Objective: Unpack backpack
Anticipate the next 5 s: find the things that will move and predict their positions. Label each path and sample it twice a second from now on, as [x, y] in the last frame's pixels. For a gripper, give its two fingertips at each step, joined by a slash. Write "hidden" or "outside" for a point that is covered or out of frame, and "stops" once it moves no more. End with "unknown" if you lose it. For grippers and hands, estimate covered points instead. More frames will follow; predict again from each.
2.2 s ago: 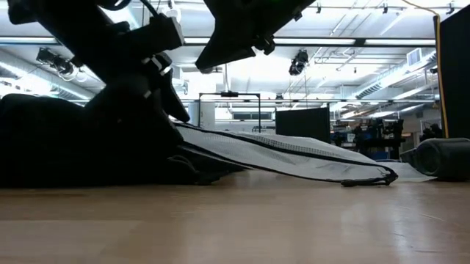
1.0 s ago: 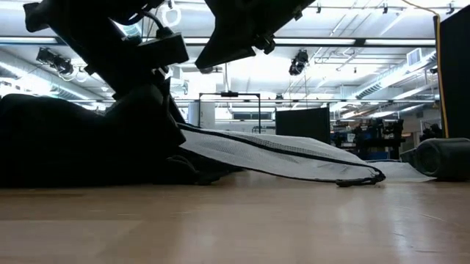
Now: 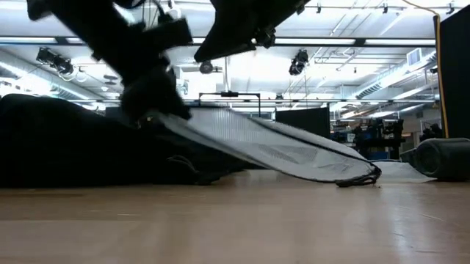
translucent mesh zipper pouch: [266, 145] [244, 111] [239, 105] [241, 109] [218, 105] [215, 84] [211, 62] [210, 69] [207, 80] [190, 72] [177, 53]
robot's left gripper: [190, 117]/[190, 117] [186, 53]/[186, 53] [190, 39]/[190, 39] [186, 45]/[186, 45] [155, 34]/[155, 34] [160, 4]/[160, 4] outside [175, 3]/[175, 3] [160, 15]/[160, 15] [120, 30]/[120, 30] outside
robot's right gripper: [198, 59]/[198, 59] outside outside [243, 86]/[244, 86] [242, 47]/[242, 47] [242, 16]/[244, 13] [268, 72]/[267, 54] [253, 108]/[265, 80] [257, 101]/[258, 97] [253, 23]/[253, 23] outside

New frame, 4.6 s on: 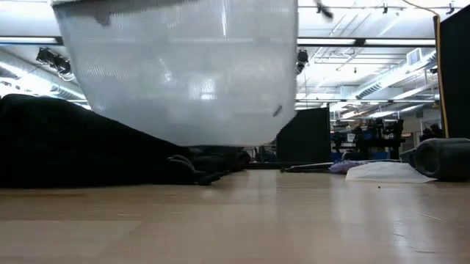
translucent mesh zipper pouch: [185, 67] [175, 50] [173, 50] [173, 51] [173, 52] [176, 57] [184, 73] [188, 99] [196, 100] [201, 91] [200, 89]
robot's left gripper: [108, 28]/[108, 28] outside outside outside [106, 8]/outside [102, 40]/[86, 28] [107, 61]/[106, 61] [125, 74]/[125, 74] [142, 75]/[142, 75] [148, 51]/[148, 51] [149, 48]/[149, 48]
robot's right gripper: outside outside outside outside outside outside outside [254, 60]/[254, 60] [252, 43]/[253, 44] outside [361, 93]/[365, 92]

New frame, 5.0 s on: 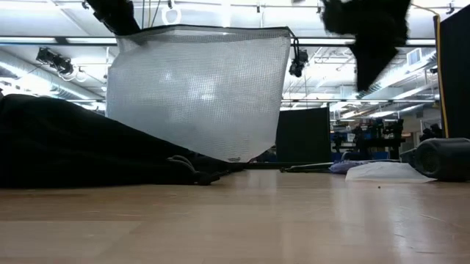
translucent mesh zipper pouch: [200, 89] [202, 93] [206, 100] [206, 100] [206, 100] [210, 93] [214, 84] [216, 83] [218, 87] [261, 146] [297, 158]
black cylindrical speaker: [445, 158] [445, 159] [437, 149] [401, 96] [366, 43] hidden hidden hidden [220, 12] [217, 4] [235, 1]
small white packet: [388, 172] [387, 172] [382, 173] [382, 173] [382, 173] [382, 173] [382, 173] [382, 173] [382, 173] [382, 173] [408, 173]
robot's left gripper: [149, 48]/[149, 48] [150, 54]/[150, 54] [154, 64]/[154, 64] [154, 63]/[154, 63] [154, 63]/[154, 63] [167, 43]/[167, 43] [177, 6]/[177, 6] [182, 21]/[182, 21] [178, 21]/[178, 21] [178, 21]/[178, 21] [157, 35]/[157, 35]
robot's right gripper: [361, 93]/[365, 92] [401, 131]/[416, 125] [413, 171]/[436, 169] [415, 166]/[419, 165] [337, 65]/[340, 67] outside outside outside outside outside outside

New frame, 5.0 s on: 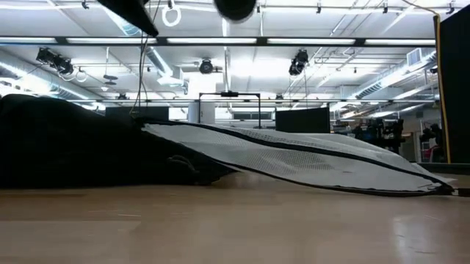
translucent mesh zipper pouch: [297, 158] [297, 158] [297, 158] [300, 159] [303, 160] [301, 155] [284, 125] [301, 151] [308, 161] stops
black cylindrical speaker: [235, 1] [254, 1] [254, 1] [255, 2] [256, 2] [257, 2] hidden [268, 24] [289, 4] [292, 7] [288, 10]
small white packet: [408, 173] [408, 173] [408, 173] [413, 173] [418, 174] [422, 174] stops
robot's left gripper: [157, 35]/[157, 35] [171, 85]/[171, 85] [184, 108]/[171, 119] [184, 115]/[175, 129] [189, 135]/[183, 150] [193, 143]/[193, 143] [206, 54]/[206, 54] [207, 12]/[207, 12] [179, 24]/[179, 24] [158, 109]/[156, 111] [182, 126]/[165, 149]

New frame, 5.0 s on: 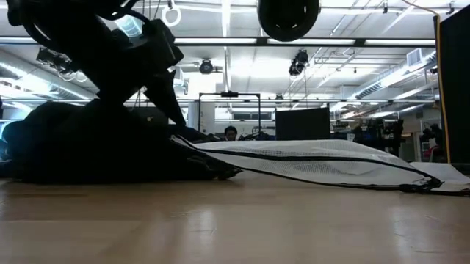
translucent mesh zipper pouch: [308, 161] [308, 158] [308, 132] [296, 74] [290, 70] [283, 73] [213, 75] [230, 98] [246, 105] [257, 90] [260, 87]
black cylindrical speaker: [288, 10] [290, 8] [297, 2] hidden hidden hidden hidden hidden hidden hidden hidden
robot's left gripper: [182, 126]/[165, 149] [192, 138]/[183, 153] [194, 96]/[194, 96] outside outside outside outside [157, 1]/[157, 1] [165, 14]/[165, 14] outside outside

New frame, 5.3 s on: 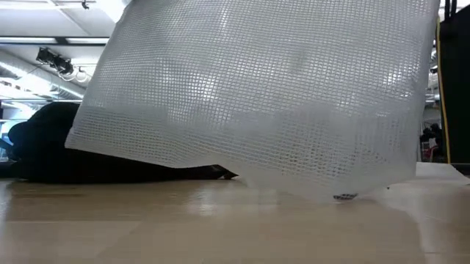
translucent mesh zipper pouch: [264, 84] [258, 84] [239, 82] [228, 80] [235, 78] [246, 78] [247, 90] [243, 93] [246, 79] [228, 62] [375, 37]
black cylindrical speaker: hidden [283, 0] [296, 4] [305, 12] [318, 34] [336, 55] [330, 58] [323, 72] [330, 56] hidden hidden
robot's left gripper: outside outside outside outside outside outside [168, 1]/[168, 1] [170, 32]/[170, 32] outside outside outside
robot's right gripper: outside outside outside outside [247, 14]/[250, 22] [274, 43]/[277, 48] [272, 58]/[274, 61] [264, 72]/[266, 75] [271, 41]/[272, 46] outside [257, 1]/[256, 11]

